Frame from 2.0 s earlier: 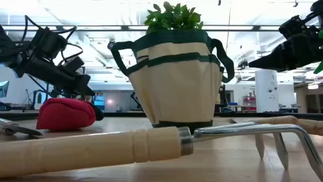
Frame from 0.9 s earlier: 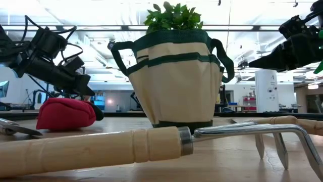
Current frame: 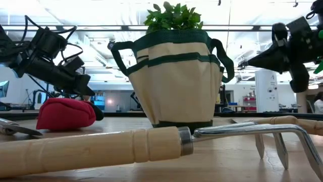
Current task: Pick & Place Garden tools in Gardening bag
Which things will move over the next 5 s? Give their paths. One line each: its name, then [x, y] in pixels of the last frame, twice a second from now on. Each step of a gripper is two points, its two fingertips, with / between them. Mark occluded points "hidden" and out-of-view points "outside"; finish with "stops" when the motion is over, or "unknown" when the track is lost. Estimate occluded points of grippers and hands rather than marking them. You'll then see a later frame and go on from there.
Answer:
robot's left gripper: [94, 96]/[94, 96] [94, 96]/[94, 96] [94, 96]/[94, 96] [102, 90]/[102, 90] [105, 40]/[105, 40] outside outside outside [84, 18]/[84, 18] [92, 24]/[92, 24] outside
robot's right gripper: [247, 63]/[247, 63] [247, 28]/[247, 28] [251, 17]/[251, 17] [249, 22]/[249, 22] [243, 9]/[243, 9] [229, 12]/[229, 12] [242, 13]/[242, 13] [268, 15]/[268, 15] [290, 12]/[290, 12] [290, 13]/[290, 13] [286, 14]/[286, 14]

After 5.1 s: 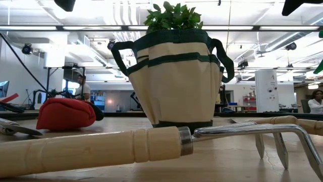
robot's left gripper: outside outside outside outside [97, 11]/[97, 10] [102, 21]/[101, 20] stops
robot's right gripper: [285, 14]/[285, 14] [284, 14]/[284, 14] [284, 14]/[284, 14] [295, 13]/[295, 13] [305, 12]/[305, 12] outside outside outside outside outside outside

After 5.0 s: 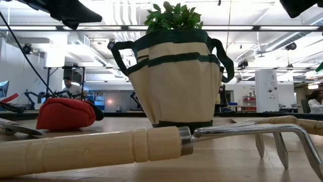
green spray bottle: [322, 71] [322, 73] [318, 86] [280, 72] [248, 35] [235, 22] [215, 9] [200, 11] [186, 17] [183, 30] [184, 44]
robot's right gripper: outside outside [316, 53]/[315, 54] [274, 34]/[274, 35] outside/[254, 2] outside outside outside outside [189, 4]/[188, 7] [185, 13]/[185, 16]

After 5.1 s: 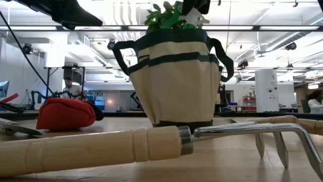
green spray bottle: [184, 47] [186, 58] [184, 66] [183, 68] [183, 67] [182, 76] hidden hidden hidden hidden hidden
beige and green gardening bag: [176, 78] [178, 79] [177, 81] [177, 81] [177, 82] [177, 82] [175, 83] [181, 83] stops
robot's right gripper: [185, 16]/[186, 18] [188, 28]/[189, 30] [184, 39]/[185, 41] [181, 38]/[182, 39] [183, 35]/[184, 36] [181, 51]/[181, 52] [174, 54]/[175, 55] [178, 57]/[179, 58] [179, 58]/[180, 60] [179, 58]/[180, 59] [180, 52]/[181, 53]

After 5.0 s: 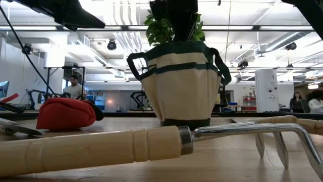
robot's left gripper: [105, 28]/[105, 27] [105, 28]/[104, 28] [104, 29]/[104, 28] [100, 38]/[100, 36] [78, 59]/[78, 48] [63, 82]/[69, 75] [56, 96]/[62, 91] [60, 104]/[67, 100] [59, 115]/[67, 113] [66, 126]/[72, 124] [71, 124]/[71, 124]
robot's right gripper: [180, 52]/[181, 53] [188, 38]/[188, 39] outside [225, 6]/[225, 6] [241, 19]/[241, 19] [247, 28]/[247, 28] [246, 30]/[246, 30] stops

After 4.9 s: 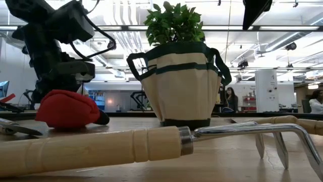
red and black gardening gloves: [71, 111] [69, 113] [72, 110] [90, 90] [108, 71] [108, 47] [103, 23] [112, 14] [129, 9] [150, 10] [163, 15]
robot's left gripper: [69, 126]/[70, 125] [72, 123]/[73, 123] [89, 98]/[89, 98] [100, 60]/[100, 60] [108, 40]/[108, 40] [107, 22]/[107, 22] outside outside outside outside outside

